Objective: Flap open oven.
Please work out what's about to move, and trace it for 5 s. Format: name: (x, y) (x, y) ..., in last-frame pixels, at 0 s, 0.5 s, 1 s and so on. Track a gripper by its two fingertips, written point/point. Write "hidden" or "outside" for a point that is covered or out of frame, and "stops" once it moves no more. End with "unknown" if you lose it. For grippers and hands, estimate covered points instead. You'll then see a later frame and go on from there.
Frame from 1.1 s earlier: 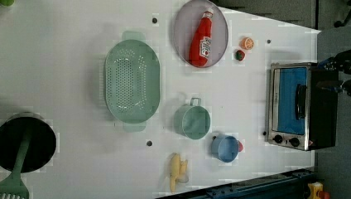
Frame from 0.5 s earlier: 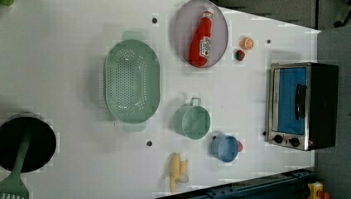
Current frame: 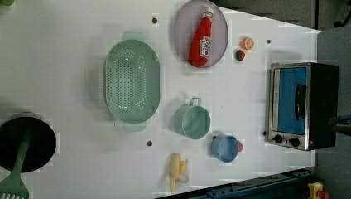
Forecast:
blue toaster oven door with black handle: (291, 101) (291, 101) (291, 101) (291, 101) (291, 101) (291, 101) (291, 101) (288, 101) (280, 100) (269, 100) (262, 100)
robot gripper: (333, 129)/(330, 121) (320, 125)/(319, 121) (323, 109)/(322, 106) (318, 108)/(318, 105) (310, 109)/(310, 106) (303, 109)/(303, 107) (301, 107)/(301, 104) (293, 105)/(293, 102) (276, 104)/(276, 101) (258, 104)/(258, 101) (250, 104)/(250, 101)

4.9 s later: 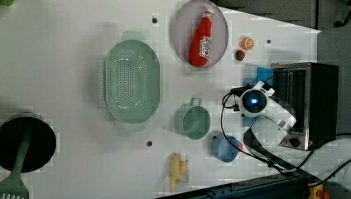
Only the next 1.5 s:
robot gripper: (250, 104)/(250, 101) (252, 102)/(252, 99) (280, 94)/(280, 89) (296, 89)/(296, 83)

